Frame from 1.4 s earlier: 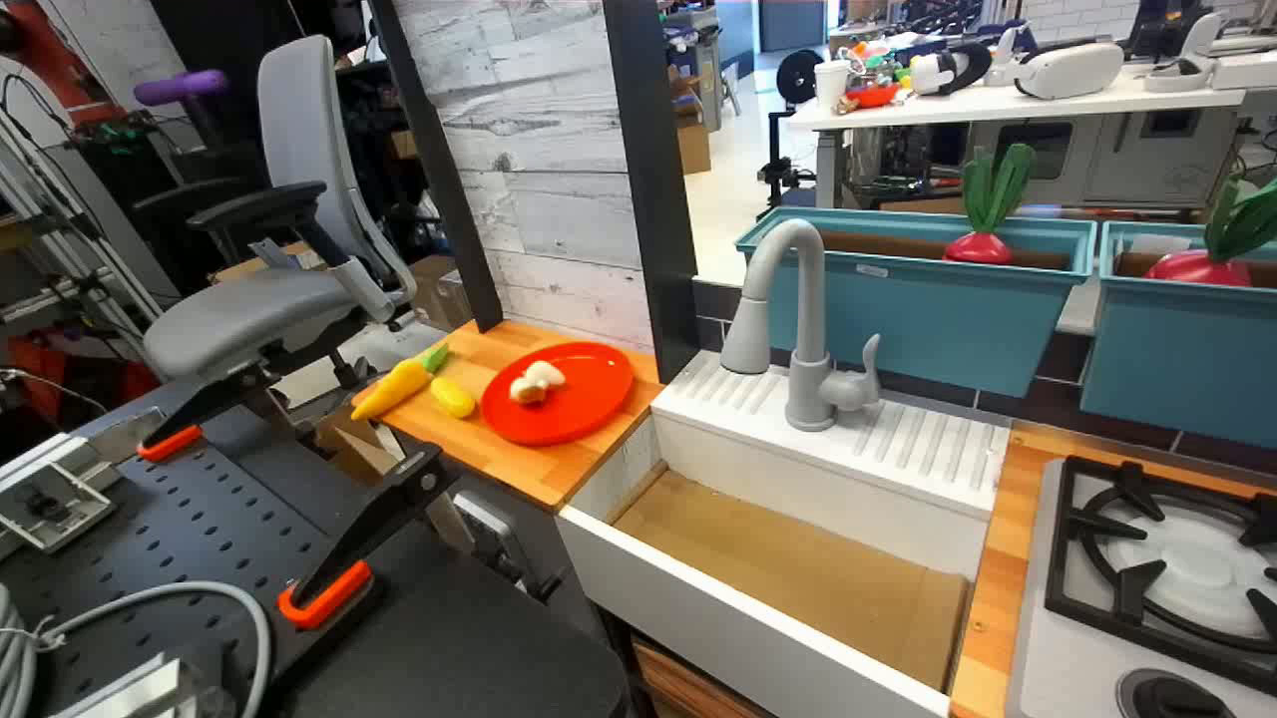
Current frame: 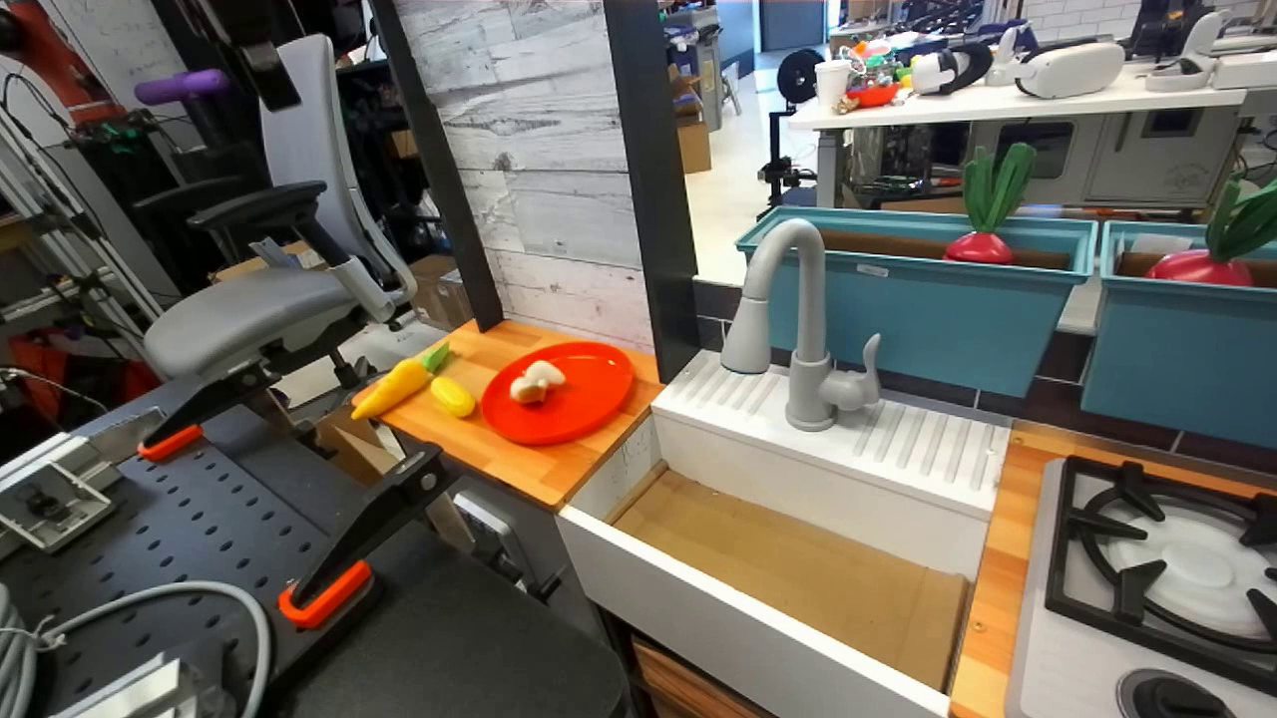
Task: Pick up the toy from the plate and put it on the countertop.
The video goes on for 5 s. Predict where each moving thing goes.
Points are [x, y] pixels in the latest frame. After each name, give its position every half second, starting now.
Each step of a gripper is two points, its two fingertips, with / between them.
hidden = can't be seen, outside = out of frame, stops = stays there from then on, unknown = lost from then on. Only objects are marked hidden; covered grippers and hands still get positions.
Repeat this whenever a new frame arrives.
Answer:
small beige toy: [537, 381] [537, 381] [537, 381] [537, 381] [535, 381] [522, 369] [477, 333] [444, 312] [452, 330] [472, 352] [481, 359]
gripper: [287, 106]/[264, 96] [432, 246]/[407, 218] [496, 323]/[473, 289] [536, 382]/[515, 346] [542, 402]/[527, 377] [533, 388]/[528, 380] [488, 346]/[483, 341] [446, 311]/[441, 307] [455, 338]/[450, 334] [485, 363]/[472, 352] [484, 344]/[453, 321]

